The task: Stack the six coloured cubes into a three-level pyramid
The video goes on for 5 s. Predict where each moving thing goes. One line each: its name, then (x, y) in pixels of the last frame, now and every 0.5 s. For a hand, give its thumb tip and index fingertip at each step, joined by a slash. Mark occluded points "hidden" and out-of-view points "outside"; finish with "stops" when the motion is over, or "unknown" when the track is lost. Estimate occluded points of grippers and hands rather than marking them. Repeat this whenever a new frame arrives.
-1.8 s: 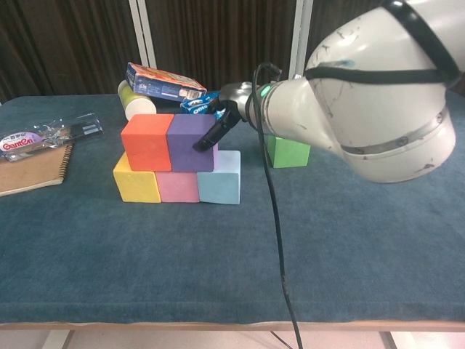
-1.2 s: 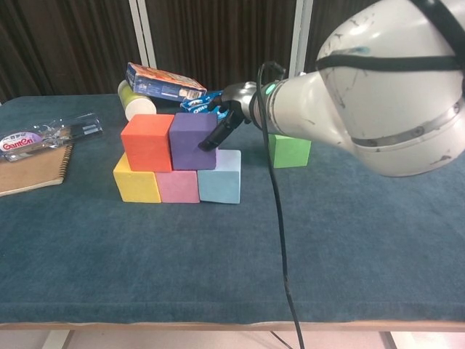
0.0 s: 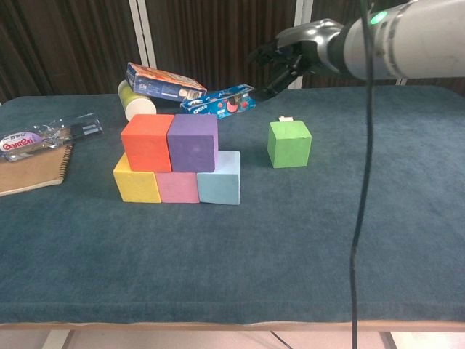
black five-fingered robot hand: (254, 97)/(248, 60) (274, 119)/(257, 116) (248, 131)/(235, 141) (236, 135)/(222, 147) (229, 136)/(217, 147) (225, 139)/(214, 148) (234, 137)/(221, 143) (280, 108)/(271, 103) (297, 115)/(293, 81) (301, 138)/(297, 100) (293, 149)/(290, 115)

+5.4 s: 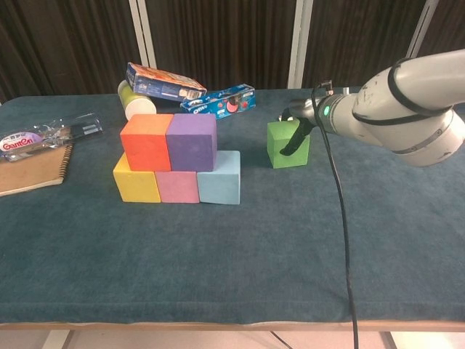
green cube: (288, 144) (291, 142) (291, 106) (280, 61) (227, 51) (202, 61) (192, 77) (183, 90) (175, 95) (177, 91) (181, 93)
black five-fingered robot hand: (283, 153)/(283, 121) (291, 150)/(284, 119) (290, 115)/(291, 79) (276, 68)/(282, 31) (220, 58)/(234, 22) (191, 68)/(207, 32) (181, 83)/(196, 48) (172, 96)/(188, 62) (163, 101)/(180, 67) (166, 96)/(183, 63) (168, 97)/(186, 65)

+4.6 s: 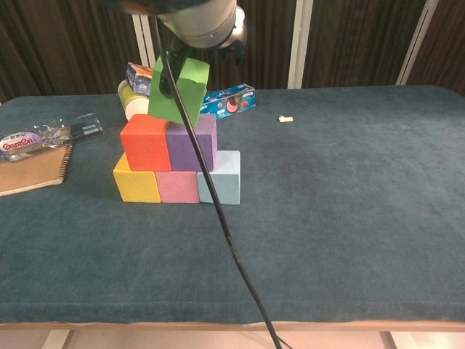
green cube: (178, 90) (182, 94) (162, 94) (158, 87) (163, 90) (165, 95) (167, 97) (170, 101) stops
black five-fingered robot hand: (166, 95)/(184, 62) (169, 98)/(186, 65) (142, 84)/(175, 71) (137, 73)/(171, 66) (152, 90)/(166, 69) (154, 97)/(169, 73) (154, 99)/(170, 76) (157, 102)/(173, 79) (154, 101)/(171, 79) (154, 102)/(171, 79) (157, 105)/(172, 80)

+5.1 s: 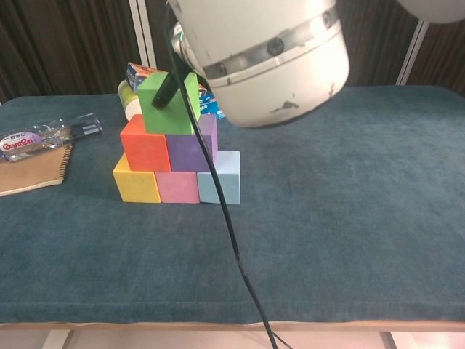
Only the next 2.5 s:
black five-fingered robot hand: (158, 105)/(173, 81) (163, 106)/(176, 78) (165, 102)/(177, 72) (189, 92)/(198, 52) (264, 73)/(261, 12) outside

